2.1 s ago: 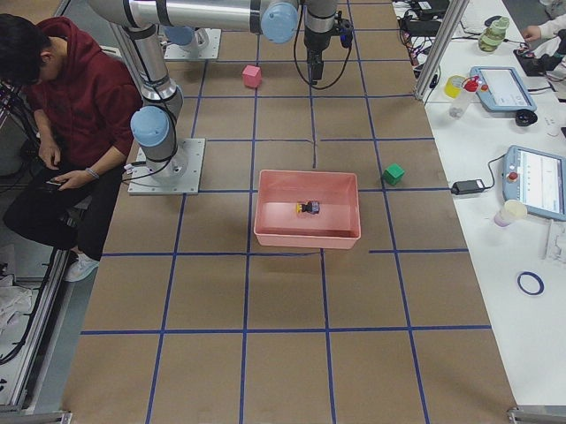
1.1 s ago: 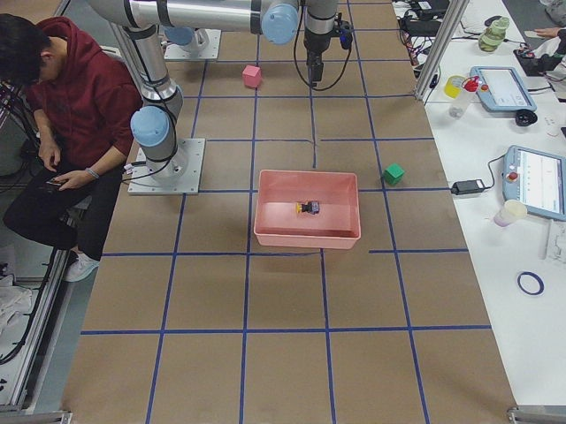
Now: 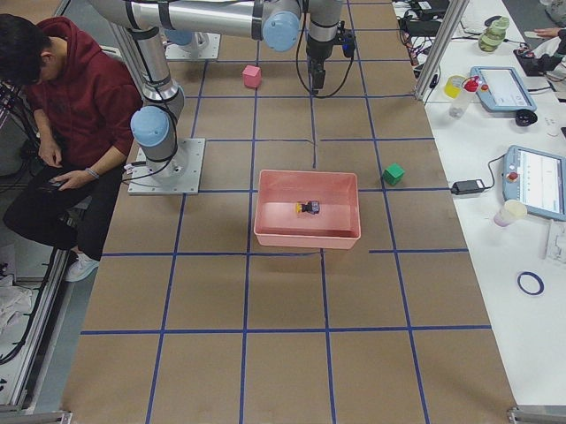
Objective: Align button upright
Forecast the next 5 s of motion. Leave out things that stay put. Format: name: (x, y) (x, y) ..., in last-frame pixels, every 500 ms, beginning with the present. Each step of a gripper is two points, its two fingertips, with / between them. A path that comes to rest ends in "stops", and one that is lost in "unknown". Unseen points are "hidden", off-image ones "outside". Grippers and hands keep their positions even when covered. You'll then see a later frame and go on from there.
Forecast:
yellow-capped push button: (308, 208) (308, 208) (308, 208) (308, 208) (308, 208) (308, 208) (308, 208) (311, 207) (319, 202) (327, 168) (335, 133)
robot's right gripper: (312, 74)/(314, 93) (317, 107)/(316, 127) (325, 139)/(327, 161) (321, 174)/(324, 196) (313, 187)/(315, 209) (309, 194)/(310, 217) (307, 197)/(308, 219) (306, 204)/(307, 215) (315, 198)/(316, 208) (328, 174)/(329, 184) (336, 129)/(337, 138)

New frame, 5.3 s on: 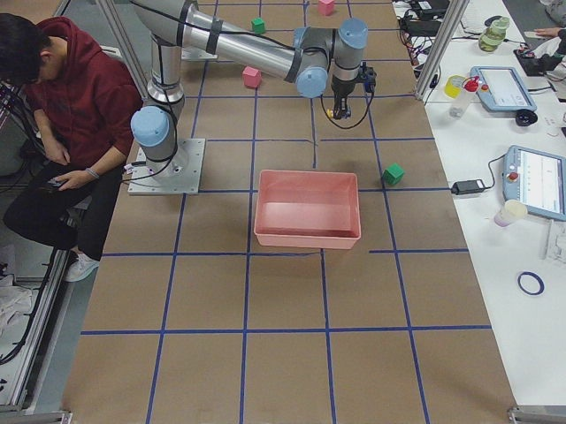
yellow-capped push button: (339, 114) (336, 100) (333, 90) (329, 89) stops
robot's left gripper: outside outside outside outside outside outside outside (316, 14)/(316, 26) (323, 46)/(323, 58) (329, 69)/(330, 81) (326, 78)/(328, 90)
robot's right gripper: (337, 110)/(337, 119) (334, 96)/(334, 104) (333, 85)/(332, 92) (329, 84)/(328, 91) (328, 81)/(328, 91) (332, 73)/(333, 89) (335, 74)/(336, 92) (327, 72)/(327, 91) (318, 64)/(318, 83) (313, 66)/(312, 85) (309, 67)/(308, 87)

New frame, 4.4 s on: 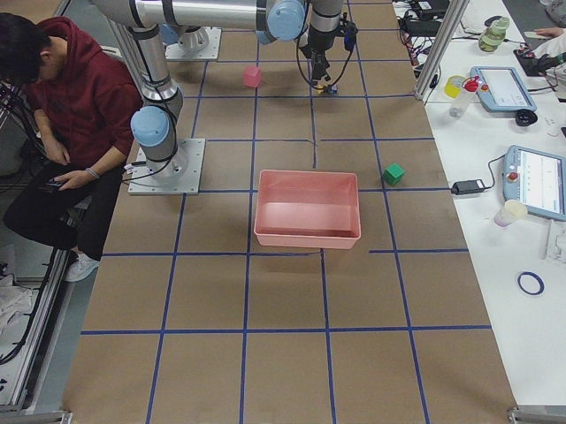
yellow-capped push button: (327, 89) (327, 89) (327, 89) (326, 88) (324, 86) (322, 84) (320, 83) (318, 84) (317, 85) (314, 85) (312, 86)
robot's left gripper: (329, 68)/(330, 79) (327, 78)/(328, 89) (325, 82)/(327, 93) (325, 86)/(326, 93) (329, 83)/(330, 88) (329, 77)/(330, 82) (314, 79)/(316, 83) (313, 82)/(317, 86) (313, 82)/(317, 86) (308, 83)/(313, 86) (307, 85)/(313, 89)

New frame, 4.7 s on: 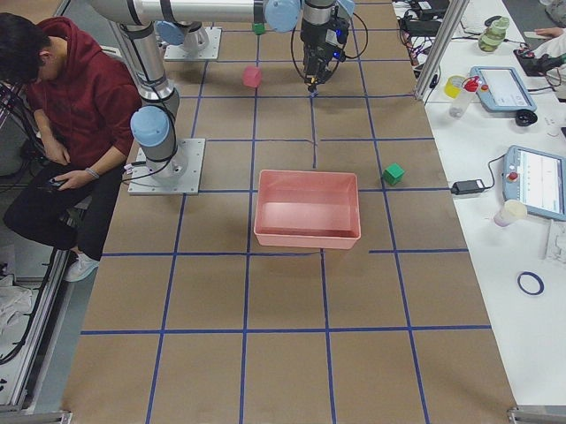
robot's left gripper: (307, 84)/(312, 88) (307, 82)/(316, 89) (317, 58)/(327, 67) (319, 17)/(322, 28) outside/(315, 6) outside outside outside stops

